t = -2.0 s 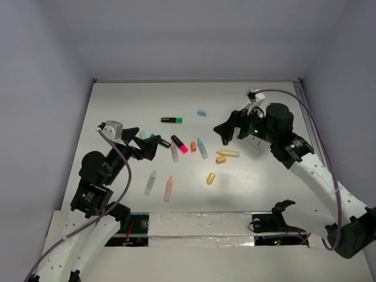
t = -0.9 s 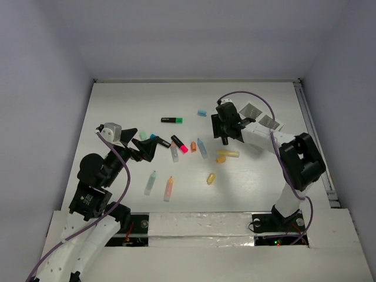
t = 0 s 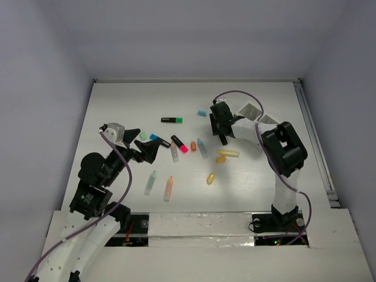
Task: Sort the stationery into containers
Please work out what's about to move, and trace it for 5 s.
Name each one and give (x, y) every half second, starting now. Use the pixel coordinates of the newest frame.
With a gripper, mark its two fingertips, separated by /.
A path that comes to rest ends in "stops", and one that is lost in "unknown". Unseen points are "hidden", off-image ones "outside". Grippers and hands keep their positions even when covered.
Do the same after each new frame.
black highlighter with orange cap: (222, 136) (222, 126) (232, 92) (251, 95) (250, 100) hidden hidden (251, 121) (251, 121) (251, 121) hidden
black highlighter with blue cap: (160, 141) (160, 141) (160, 141) (160, 141) (160, 141) (160, 141) (160, 141) (160, 141) (160, 141) (161, 137) (224, 91)
robot's left gripper: (140, 129)/(161, 138) (141, 129)/(161, 138) (140, 129)/(161, 138) (140, 129)/(161, 138) (138, 128)/(159, 135) (136, 129)/(157, 134) (130, 129)/(152, 132) stops
robot's right gripper: (217, 130)/(225, 128) (217, 125)/(221, 124) (236, 78)/(242, 78) (256, 88)/(261, 89) (253, 96)/(260, 98) (228, 93)/(242, 92) (159, 127)/(168, 119) (152, 141)/(160, 131) (151, 141)/(154, 136) (152, 131)/(156, 128) (220, 80)/(225, 80)

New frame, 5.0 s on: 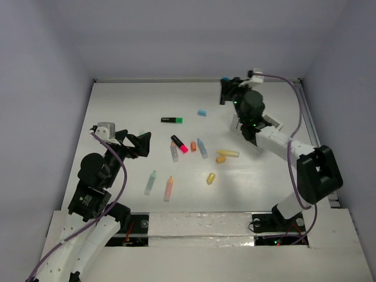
black highlighter with blue cap: (224, 91) (252, 96) (250, 107) hidden hidden (248, 118) hidden hidden hidden hidden hidden
black highlighter with pink cap: (179, 144) (179, 144) (179, 144) (179, 144) (179, 144) (179, 144) (179, 144) (180, 144) (180, 144) (181, 144) (192, 139)
robot's right gripper: (220, 80)/(226, 80) (254, 85)/(259, 87) (252, 91)/(263, 95) (228, 93)/(236, 93) (177, 129)/(181, 126) (172, 138)/(179, 132) (170, 138)/(176, 134) (173, 136)/(178, 132) (173, 136)/(178, 132) (175, 137)/(180, 133) (178, 134)/(182, 132)

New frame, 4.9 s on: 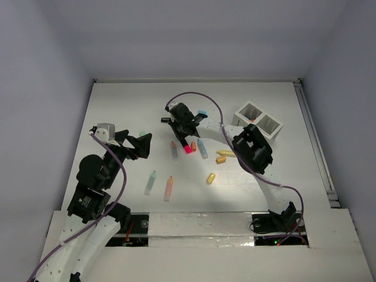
black highlighter with pink cap: (184, 144) (220, 119) (251, 99) (253, 108) hidden hidden hidden (251, 118) (251, 118) hidden (251, 118)
black highlighter with green cap: (172, 120) (172, 120) (172, 120) (172, 120) (172, 120) (172, 120) (172, 120) (172, 120) (175, 120) (187, 90) (244, 88)
robot's right gripper: (178, 135)/(181, 133) (190, 97)/(194, 96) (256, 85)/(260, 86) (261, 92)/(265, 94) (248, 87)/(259, 88) (188, 96)/(190, 94) (165, 123)/(173, 110) (167, 124)/(174, 115) (171, 121)/(174, 117) (177, 96)/(182, 93) (252, 81)/(257, 82)

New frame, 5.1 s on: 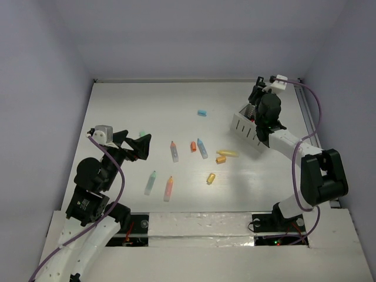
black highlighter with green cap: (258, 89) (252, 98) (250, 107) (247, 114) stops
translucent light blue marker: (202, 149) (202, 149) (202, 149) (202, 149) (202, 149) (202, 149) (203, 148) (201, 143) (180, 129) (169, 124) (165, 131)
robot's left gripper: (128, 130)/(150, 134) (128, 130)/(150, 134) (128, 130)/(150, 134) (128, 130)/(150, 134) (129, 130)/(151, 134) (130, 130)/(152, 134) (131, 130)/(152, 133) (137, 129)/(158, 135) (158, 133)/(165, 135) (161, 133)/(171, 136) (165, 133)/(171, 134)
robot's right gripper: (255, 85)/(260, 87) (251, 93)/(257, 95) (251, 102)/(256, 104) (245, 94)/(260, 98) (208, 114)/(209, 114) (196, 139)/(206, 136) (198, 147)/(206, 144) (202, 141)/(207, 140) (175, 117)/(178, 116) (165, 120)/(168, 120) (161, 127)/(163, 127)

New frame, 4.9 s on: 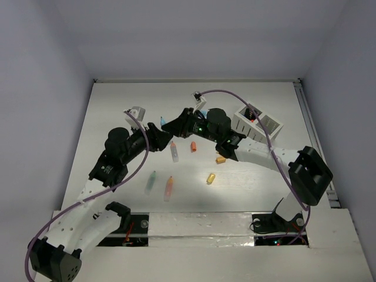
translucent light blue marker: (165, 130) (164, 132) (156, 132) (154, 135) (154, 137) (154, 137) (158, 136) (166, 134) (183, 135) (181, 136) (179, 135)
light blue marker cap: (202, 113) (202, 113) hidden hidden (202, 113) (204, 113) (203, 109) (197, 100) (190, 114) (182, 110) (179, 110)
robot's left gripper: (164, 132)/(171, 134) (167, 134)/(169, 134) (159, 135)/(161, 136) (155, 138)/(158, 139) (158, 140)/(160, 141) (158, 140)/(160, 141) (159, 140)/(161, 141) (171, 137)/(173, 138) (187, 138)/(188, 139) (185, 139)/(186, 140) (184, 138)/(185, 139)
robot's right gripper: (161, 127)/(164, 127) (161, 128)/(163, 128) (178, 121)/(183, 120) (193, 107)/(200, 104) (199, 116)/(206, 108) (200, 114)/(204, 109) (201, 116)/(204, 114) (195, 93)/(196, 92) (188, 108)/(187, 108) (181, 104)/(180, 105) (178, 104)/(177, 104)

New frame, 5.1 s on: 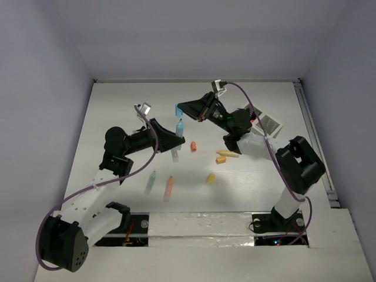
translucent light blue marker: (179, 135) (179, 134) (178, 134) (177, 136) (175, 137) (173, 139) (172, 143) (172, 149) (174, 154) (173, 157) (175, 145)
light blue marker cap: (179, 110) (181, 109) (179, 112) (177, 115) (175, 117) (173, 120) (172, 126) (171, 135) (175, 140) (173, 144) (180, 139)
robot's left gripper: (184, 138)/(185, 139) (184, 138)/(184, 138) (183, 137)/(183, 138) (183, 138)/(183, 139) (179, 139)/(178, 140) (178, 139)/(178, 140) (178, 145)/(178, 147) (177, 154)/(177, 155) (179, 157)/(179, 158) (179, 160)/(179, 161) (170, 145)/(173, 150)
robot's right gripper: (178, 104)/(177, 104) (181, 102)/(180, 102) (179, 107)/(178, 107) (175, 111)/(174, 111) (177, 114)/(175, 113) (174, 116)/(173, 115) (171, 124)/(170, 123) (169, 137)/(168, 134) (173, 140)/(173, 138) (170, 145)/(170, 143) (183, 135)/(184, 134)

